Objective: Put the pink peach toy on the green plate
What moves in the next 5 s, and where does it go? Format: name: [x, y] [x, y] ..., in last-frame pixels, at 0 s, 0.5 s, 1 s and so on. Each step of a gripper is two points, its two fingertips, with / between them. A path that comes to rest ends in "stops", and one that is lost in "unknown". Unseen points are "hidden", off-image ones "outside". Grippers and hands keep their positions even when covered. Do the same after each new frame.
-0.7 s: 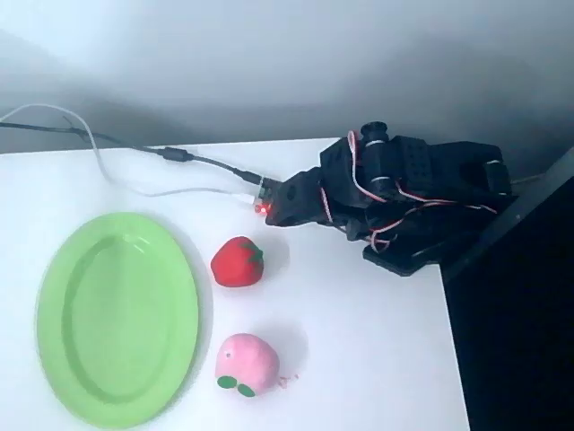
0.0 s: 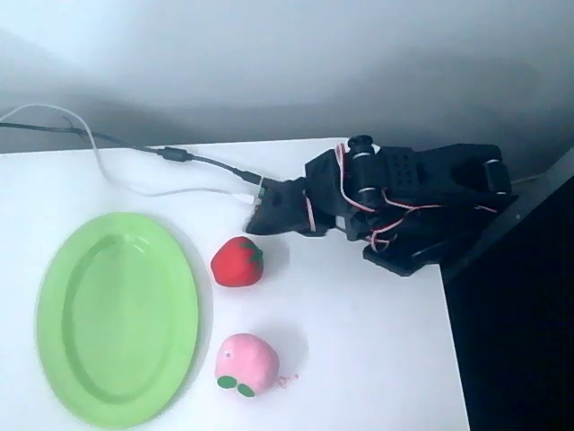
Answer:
pink peach toy: [248, 365] [248, 365] [248, 365] [248, 365] [221, 363] [194, 355] [166, 324] [139, 293] [122, 275] stops
black robot gripper: [246, 232]/[264, 229] [242, 294]/[262, 274] [237, 356]/[261, 319] [233, 418]/[260, 364] [207, 394]/[235, 358] [179, 369]/[209, 347] [140, 337]/[181, 318] [101, 305]/[153, 289] [105, 277]/[156, 265] [172, 256]/[205, 248] [239, 235]/[254, 231]

